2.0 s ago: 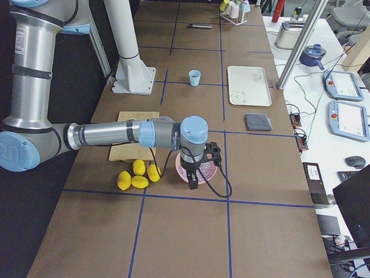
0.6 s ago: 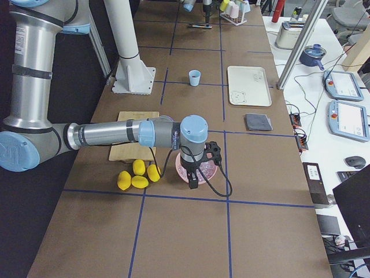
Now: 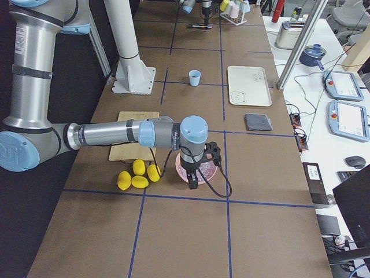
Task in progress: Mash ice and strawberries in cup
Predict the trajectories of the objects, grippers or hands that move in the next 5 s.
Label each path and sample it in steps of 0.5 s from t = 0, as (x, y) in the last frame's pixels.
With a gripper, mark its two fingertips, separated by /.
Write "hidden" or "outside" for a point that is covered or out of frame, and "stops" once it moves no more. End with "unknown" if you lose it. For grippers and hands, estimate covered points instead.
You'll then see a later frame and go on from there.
metal muddler with black tip: (200, 26) (201, 26) (207, 25) (212, 26) (208, 33) (204, 41) (199, 47) (196, 54) (196, 60) (194, 64) (192, 68)
robot's left gripper: (207, 25)/(206, 29) (207, 28)/(207, 29) (212, 27)/(212, 29) (223, 24)/(221, 25) (220, 30)/(216, 30) (210, 37)/(206, 38) (201, 41)/(197, 42) (198, 47)/(194, 49) (198, 53)/(194, 55) (195, 57)/(191, 59) (194, 60)/(190, 62)

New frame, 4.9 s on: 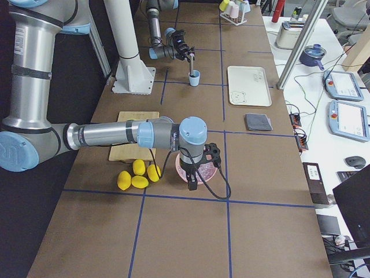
metal muddler with black tip: (192, 68) (192, 68) (194, 65) (196, 61) (200, 58) (208, 58) (214, 57) (212, 46) (209, 35) (206, 24) (205, 24)
robot's left gripper: (194, 60)/(190, 61) (194, 60)/(190, 62) (194, 57)/(190, 59) (199, 50)/(195, 51) (206, 52)/(203, 53) (216, 55)/(214, 55) (224, 53)/(222, 53) (226, 47)/(225, 48) (218, 38)/(218, 40) (213, 26)/(213, 28) (211, 21)/(211, 23)

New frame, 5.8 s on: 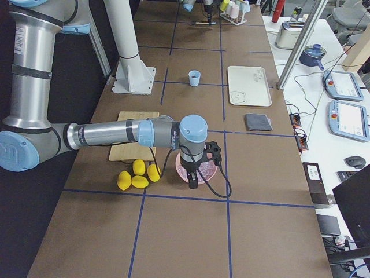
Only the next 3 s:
robot's left gripper: (210, 24)/(210, 26) (209, 22)/(209, 26) (210, 13)/(209, 19) outside/(209, 1) outside stops

